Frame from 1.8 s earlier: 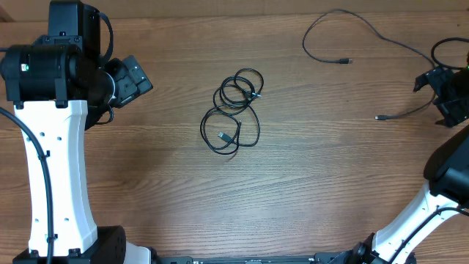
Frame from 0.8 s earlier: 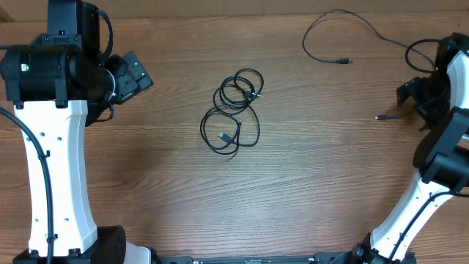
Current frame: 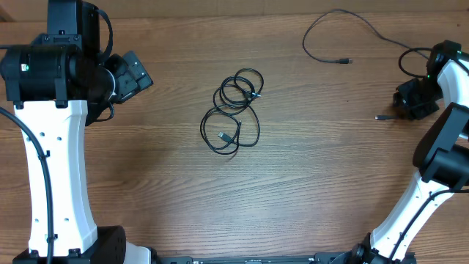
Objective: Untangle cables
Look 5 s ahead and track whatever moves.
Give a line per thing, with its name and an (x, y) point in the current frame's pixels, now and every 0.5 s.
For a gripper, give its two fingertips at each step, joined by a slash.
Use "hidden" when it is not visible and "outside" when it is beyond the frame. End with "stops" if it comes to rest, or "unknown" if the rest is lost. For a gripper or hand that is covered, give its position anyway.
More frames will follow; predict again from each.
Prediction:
thin black cable with small plugs: (375, 56) (380, 47) (382, 48) (384, 49) (385, 50) (385, 50) (385, 50) (385, 50) (385, 50) (383, 46) (372, 34)
robot's right gripper: (396, 107)/(404, 117) (399, 83)/(399, 83) (449, 6)/(453, 25) (418, 36)/(432, 67) (388, 47)/(411, 73) (460, 67)/outside (439, 78)/(465, 102) (435, 87)/(457, 107) (438, 92)/(450, 105) (438, 94)/(438, 94) (429, 35)/(429, 35)

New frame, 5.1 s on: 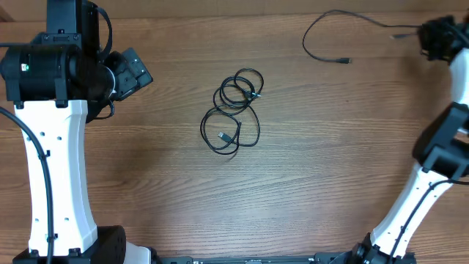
thin black cable with small plugs: (370, 32) (373, 37) (375, 43) (372, 39) (370, 43) (370, 43) (370, 43) (370, 42) (369, 38) (368, 34) (371, 43)
robot's right gripper: (415, 29)/(416, 30) (395, 27)/(402, 55) (409, 60)/(429, 86) (385, 21)/(395, 47) (399, 68)/(424, 90) (395, 73)/(415, 89) (392, 66)/(406, 82) (387, 71)/(397, 90) (394, 60)/(394, 61) (406, 17)/(409, 30) (404, 54)/(417, 82)

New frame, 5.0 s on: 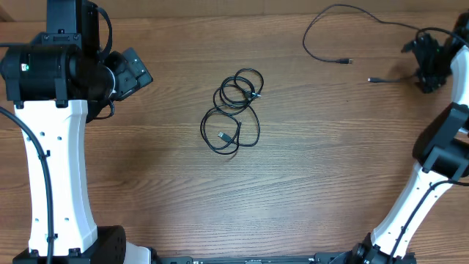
robot's left gripper: (104, 103)/(143, 77) (104, 103)/(143, 77) (104, 103)/(143, 77) (104, 103)/(143, 77) (104, 103)/(143, 77) (104, 103)/(143, 77) (104, 103)/(143, 77) (104, 103)/(143, 77) (109, 103)/(147, 77) (120, 101)/(159, 78) (120, 101)/(159, 79)
robot's right gripper: (404, 54)/(417, 82) (402, 70)/(415, 90) (371, 82)/(374, 85) (374, 88)/(374, 89) (368, 62)/(369, 63) (381, 53)/(385, 61) (355, 38)/(379, 60) (260, 81)/(295, 84) (235, 119)/(267, 110) (251, 127)/(268, 121) (251, 127)/(258, 124)

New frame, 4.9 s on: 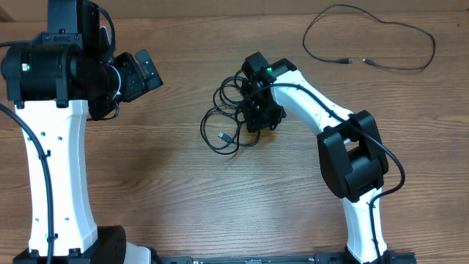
black cable with large USB plug: (229, 131) (227, 125) (224, 119) (220, 107) (216, 68) (327, 54) (438, 52) (438, 67) (437, 83) (432, 95) (407, 90)
robot's left gripper: (120, 101)/(159, 79) (120, 101)/(159, 79) (118, 99)/(157, 77) (120, 97)/(159, 74) (121, 96)/(159, 73) (120, 87)/(159, 65) stops
robot's right gripper: (251, 130)/(261, 126) (253, 130)/(261, 127) (257, 132)/(257, 132) (236, 83)/(236, 83) (240, 45)/(240, 45) outside outside outside outside (429, 35)/(429, 35) (358, 45)/(358, 45)

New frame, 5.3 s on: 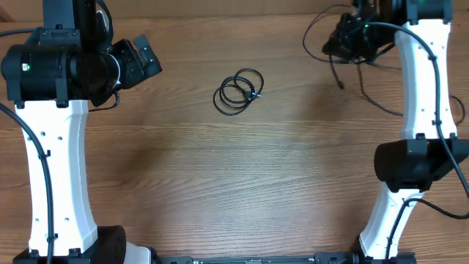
black cable with large USB plug: (392, 88) (392, 89) (392, 89) (389, 91) (385, 93) (386, 95) (383, 98) stops
robot's left gripper: (119, 84)/(157, 62) (118, 83)/(156, 61) (118, 84)/(156, 62) (112, 81)/(151, 59) stops
robot's right gripper: (325, 52)/(325, 52) (318, 49)/(318, 49) (331, 48)/(331, 48) (336, 55)/(337, 55) (326, 70)/(326, 70) (315, 97)/(315, 97) (311, 101)/(319, 104) (335, 72)/(353, 79) (403, 69)/(426, 89) (393, 62)/(418, 86) (392, 59)/(419, 83)

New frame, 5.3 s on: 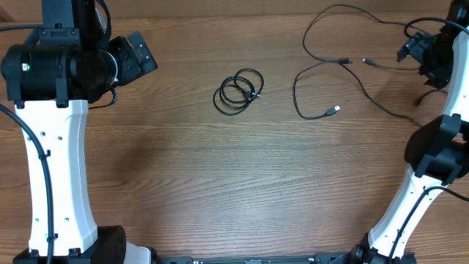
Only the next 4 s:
black cable with large USB plug: (380, 98) (380, 98) (380, 98) (380, 98) (380, 98) (377, 96) (371, 92) (364, 93) (359, 95)
robot's right gripper: (401, 62)/(427, 82) (418, 73)/(442, 93) (427, 89)/(439, 101) (424, 90)/(431, 98) (421, 95)/(428, 102) (422, 98)/(422, 98) (414, 81)/(414, 81) (397, 69)/(405, 73) (382, 66)/(400, 78)

